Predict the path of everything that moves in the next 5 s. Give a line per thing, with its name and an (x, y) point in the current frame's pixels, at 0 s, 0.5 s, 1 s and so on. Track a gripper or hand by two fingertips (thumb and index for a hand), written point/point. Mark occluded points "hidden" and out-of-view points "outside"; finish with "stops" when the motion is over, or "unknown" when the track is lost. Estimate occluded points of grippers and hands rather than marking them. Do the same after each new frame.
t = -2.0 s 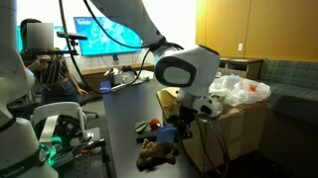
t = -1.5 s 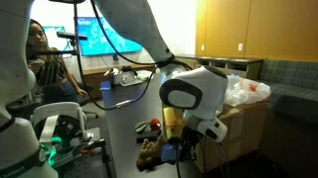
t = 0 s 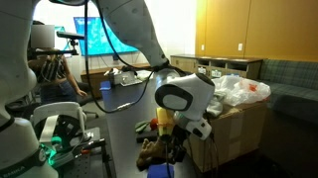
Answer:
human hand on the right: (86, 93)/(84, 97) (85, 91)/(82, 94) (76, 93)/(73, 96) (65, 95)/(63, 98) (64, 92)/(61, 95) (63, 91)/(61, 94) (64, 91)/(62, 94) (65, 90)/(63, 93) (65, 90)/(63, 93) stops
gripper: (173, 163)/(169, 144) (157, 140)/(154, 126) (145, 138)/(148, 124) (129, 146)/(136, 132) (126, 142)/(131, 129) (128, 136)/(132, 125) (133, 133)/(137, 122) (137, 135)/(140, 125) (142, 134)/(145, 124) (147, 136)/(150, 125) (147, 138)/(150, 128)

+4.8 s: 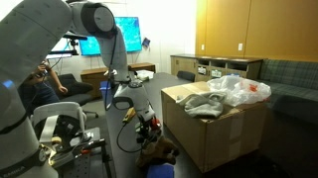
black case: (148, 138) (148, 138) (147, 138) (144, 140) (141, 142) (134, 131) (127, 120) (135, 96) (151, 77) (163, 74) (172, 77)
human hand on the left: (43, 66)/(46, 68) (44, 66)/(48, 69) (42, 68)/(46, 70) outside outside outside (53, 37)/(57, 40) (72, 41)/(76, 43) (81, 46)/(85, 47) (84, 51)/(87, 53) (85, 55)/(88, 57)
human hand on the right: (67, 89)/(65, 92) (68, 89)/(65, 92) (68, 89)/(66, 92) (67, 89)/(65, 92) (66, 90)/(64, 93) (69, 91)/(66, 94) (72, 92)/(69, 95) (73, 91)/(70, 94) (74, 91)/(72, 94) (71, 92)/(69, 95) (71, 93)/(69, 96)
gripper: (148, 138)/(151, 127) (145, 139)/(148, 129) (145, 142)/(148, 133) (145, 142)/(147, 136) (140, 144)/(141, 139) (130, 141)/(131, 136) (128, 124)/(129, 120) (137, 99)/(137, 96) (154, 80)/(152, 77) (165, 78)/(162, 75) (173, 80)/(170, 78)

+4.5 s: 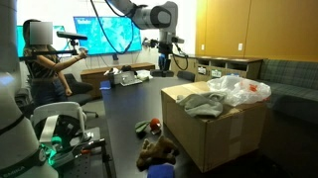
black case: (162, 74) (171, 76) (180, 79) (183, 81) (183, 90) stops
human hand on the left: (83, 51)/(87, 53) (85, 54)/(88, 56) (86, 58)/(89, 60) (85, 58)/(89, 60) (81, 55)/(85, 57) (78, 54)/(82, 56) (82, 48)/(85, 50) (89, 50)/(92, 53) (93, 55)/(97, 58) (96, 60)/(100, 62) (98, 65)/(102, 67)
human hand on the right: (71, 92)/(69, 95) (71, 93)/(69, 96) (71, 93)/(69, 96) (71, 93)/(69, 96) (71, 93)/(68, 96) (71, 93)/(69, 97) (79, 93)/(76, 97) (84, 93)/(81, 96) (86, 92)/(84, 96) stops
gripper: (164, 78)/(162, 75) (172, 80)/(169, 78) (180, 83)/(178, 81) (185, 85)/(183, 83) (185, 85)/(183, 81) (190, 85)/(187, 81) (200, 85)/(195, 83) (214, 73)/(205, 73) (229, 72)/(215, 71) (236, 77)/(220, 74) (237, 83)/(221, 79)

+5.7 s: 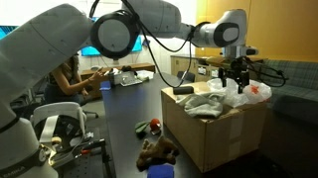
white plastic bag: (239, 91) (240, 92) (240, 92) (242, 90) (245, 88) (249, 79) (244, 70) (228, 69) (209, 76) (195, 83) (184, 90)
human hand on the left: (99, 71)/(103, 74) (99, 74)/(103, 76) (97, 73)/(101, 75) (96, 69)/(100, 71) (95, 63)/(99, 65) (91, 57)/(95, 58) outside outside outside outside outside
human hand on the right: (88, 93)/(85, 96) (89, 94)/(86, 97) (89, 94)/(86, 97) (88, 94)/(86, 97) (87, 94)/(85, 97) (86, 94)/(83, 97) (82, 94)/(79, 97) (77, 93)/(74, 97) (71, 94)/(69, 97) stops
gripper: (241, 93)/(226, 88) (239, 102)/(225, 96) (236, 106)/(224, 100) (232, 104)/(228, 102) (231, 102)/(230, 101) (238, 87)/(237, 86) (236, 74)/(235, 74) (215, 71)/(214, 71) (202, 75)/(200, 74) (188, 86)/(186, 85) (177, 97)/(176, 97)

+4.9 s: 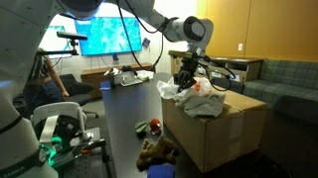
white plastic bag: (185, 89) (175, 96) (163, 101) (145, 115) (139, 116) (142, 112) (148, 116) (154, 123) (147, 128) stops
human hand on the left: outside outside outside (23, 37)/(28, 40) outside (48, 57)/(52, 60) outside outside (37, 48)/(41, 50) (51, 48)/(54, 50) (58, 52)/(61, 54)
human hand on the right: (69, 94)/(66, 98) (70, 94)/(68, 98) (71, 94)/(68, 98) (71, 94)/(68, 98) (72, 94)/(69, 97) (73, 93)/(70, 97) (73, 93)/(70, 96) (73, 93)/(70, 96) (70, 95)/(67, 98) (71, 92)/(69, 96) (74, 89)/(72, 93)
gripper: (179, 96)/(177, 96) (168, 104)/(167, 103) (152, 114)/(151, 113) (132, 126)/(131, 125) (125, 123)/(124, 122) (130, 120)/(130, 119) (143, 123)/(142, 122) (147, 132)/(145, 127) (145, 136)/(141, 124) (141, 130)/(137, 119) (135, 108)/(129, 103)

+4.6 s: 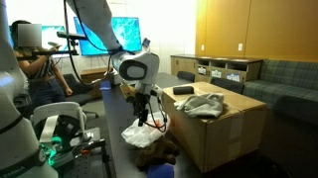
black case: (183, 90) (183, 90) (183, 90) (183, 90) (183, 90) (183, 90) (183, 90) (188, 91) (191, 91) stops
cardboard box: (213, 125) (213, 125) (213, 125) (213, 125) (213, 125) (213, 125) (213, 125) (219, 126) (223, 128) stops
grey cloth: (201, 105) (201, 105) (201, 105) (201, 105) (201, 105) (201, 105) (201, 105) (207, 107) (212, 108) stops
human hand on the left: (54, 47)/(58, 49) (59, 53)/(63, 55) (64, 57)/(67, 60) (64, 61)/(67, 64) (61, 63)/(65, 65) (60, 65)/(63, 68) (58, 68)/(62, 71) (57, 71)/(60, 73) (56, 68)/(60, 71) (53, 68)/(56, 70) (51, 70)/(55, 72)
human hand on the right: (72, 91)/(69, 95) (74, 89)/(72, 92) (75, 88)/(72, 91) (74, 87)/(71, 90) (74, 86)/(71, 90) (74, 87)/(71, 90) (75, 87)/(72, 90) (75, 87)/(72, 90) (75, 87)/(73, 90) (70, 86)/(68, 90) (64, 86)/(62, 89)
gripper: (140, 126)/(135, 116) (135, 104)/(129, 100) (138, 98)/(133, 96) (143, 102)/(140, 100) (143, 105)/(141, 103) (144, 108)/(143, 107) (150, 112)/(149, 110) (156, 116)/(154, 113) (158, 117)/(156, 113) (152, 120)/(150, 116) (148, 125)/(146, 122)

